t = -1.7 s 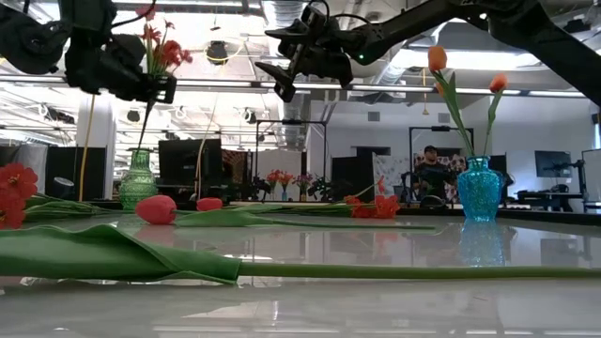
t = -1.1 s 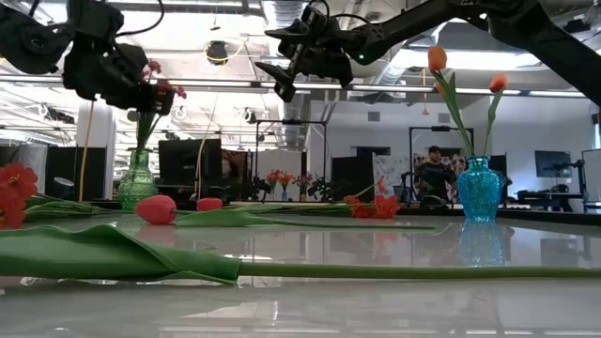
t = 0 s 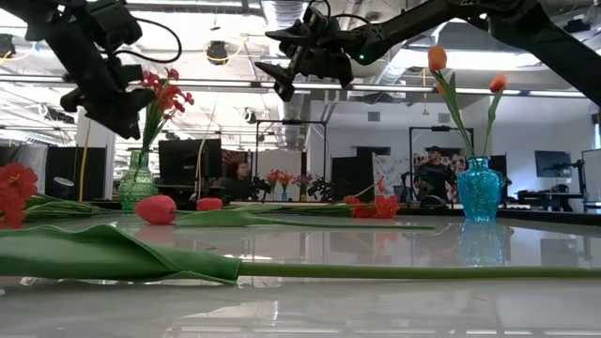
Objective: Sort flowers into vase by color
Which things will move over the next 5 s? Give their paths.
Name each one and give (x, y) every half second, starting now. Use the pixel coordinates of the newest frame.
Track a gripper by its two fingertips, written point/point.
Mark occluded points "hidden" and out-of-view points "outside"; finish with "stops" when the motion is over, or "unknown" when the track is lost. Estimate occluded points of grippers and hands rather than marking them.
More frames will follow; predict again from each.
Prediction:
red flower bunch: (349, 207) (349, 207) (349, 207) (349, 207) (349, 207) (349, 207) (349, 207) (346, 203) (336, 182) (326, 138) (316, 97)
robot's left gripper: (129, 138)/(137, 139) (148, 131)/(154, 126) (117, 123)/(119, 111) (129, 116)/(128, 104) (149, 108)/(149, 97) (150, 110)/(151, 99) (150, 111)/(152, 101) (150, 111)/(151, 100) (149, 110)/(150, 98) (177, 58)/(177, 39) outside
robot's right gripper: (267, 32)/(256, 62) (263, 25)/(252, 57) outside/(242, 24) (257, 61)/(253, 91) (283, 170)/(289, 179) (301, 210)/(306, 213) (311, 216)/(317, 219) (316, 219)/(317, 219) (298, 184)/(298, 184) (295, 136)/(294, 135) (284, 92)/(284, 91)

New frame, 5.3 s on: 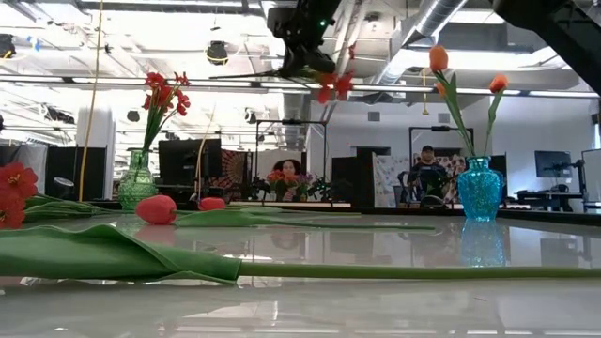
red flower bunch: (310, 77) (286, 42) (279, 13) (272, 8) (266, 4) (260, 4) (254, 3) (269, 3) (264, 3) (225, 6) (193, 10)
robot's left gripper: outside outside outside outside outside outside outside outside outside (203, 1)/(203, 1) outside
robot's right gripper: (285, 78)/(284, 77) (252, 41)/(251, 39) outside outside outside outside outside outside outside (291, 23)/(293, 18) (317, 33)/(314, 38)

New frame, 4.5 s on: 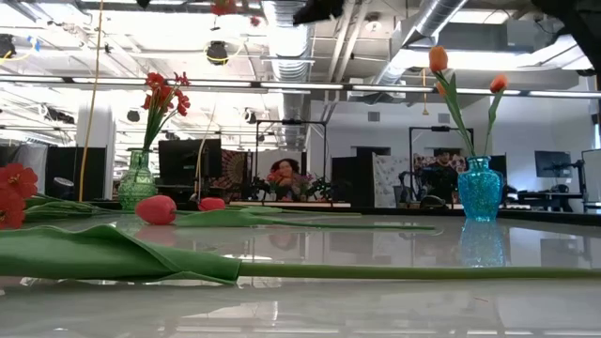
red flower bunch: (225, 6) (193, 10) (160, 15) (128, 21) (115, 39) (129, 17) hidden hidden hidden hidden hidden
robot's left gripper: (203, 1)/(203, 1) outside (150, 14)/(150, 14) (131, 46)/(131, 46) (120, 70)/(120, 70) (133, 35)/(133, 35) outside outside outside outside outside
robot's right gripper: (291, 23)/(293, 18) (317, 33)/(314, 38) (323, 30)/(319, 38) (323, 30)/(319, 38) (323, 30)/(319, 38) (319, 10)/(312, 24) outside outside outside outside outside

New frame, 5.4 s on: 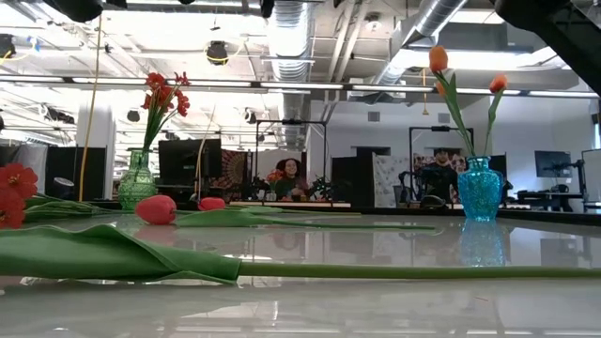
red flower bunch: hidden hidden (241, 4) (239, 5) (225, 5) (192, 7) (159, 9) (140, 19) (134, 30) (129, 41) (126, 48)
robot's left gripper: outside outside outside outside outside outside (167, 8)/(167, 8) (142, 45)/(142, 45) (130, 79)/(130, 79) (135, 67)/(135, 67) (133, 81)/(133, 81)
robot's right gripper: outside outside outside outside outside outside/(261, 20) (276, 14)/(276, 33) (281, 21)/(281, 38) (287, 26)/(287, 44) (291, 34)/(291, 51) (292, 36)/(292, 52)

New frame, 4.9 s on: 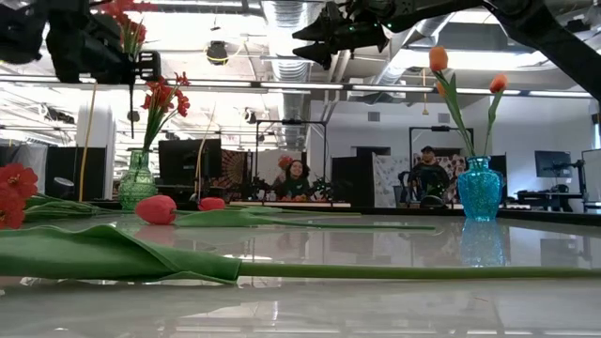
red flower bunch: (129, 46) (116, 54) (124, 61) (135, 75) (141, 86) (142, 94) (147, 103) stops
robot's left gripper: (136, 78)/(136, 78) (127, 84)/(127, 84) (134, 92)/(134, 92) (140, 100)/(140, 100) (142, 119)/(142, 119) (140, 130)/(141, 130) (139, 131)/(149, 132) (141, 132)/(156, 134) (133, 126)/(148, 128) (142, 158)/(154, 154) (146, 137)/(158, 126)

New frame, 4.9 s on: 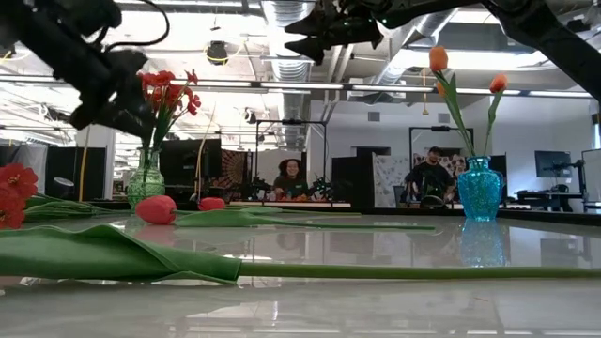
red flower bunch: (36, 202) (36, 202) (36, 202) (37, 203) (54, 184) (92, 129) (136, 44) hidden hidden hidden hidden
robot's left gripper: (146, 138)/(156, 129) (136, 156)/(150, 147) (76, 179)/(93, 180) (53, 213)/(70, 217) (78, 211)/(82, 211) (139, 152)/(139, 152) (180, 59)/(181, 58) outside outside outside outside
robot's right gripper: (285, 28)/(284, 46) (284, 31)/(283, 49) (281, 28)/(279, 47) (281, 31)/(280, 49) (281, 31)/(279, 49) (282, 26)/(278, 44) (274, 16)/(266, 19) (236, 1)/outside outside outside outside

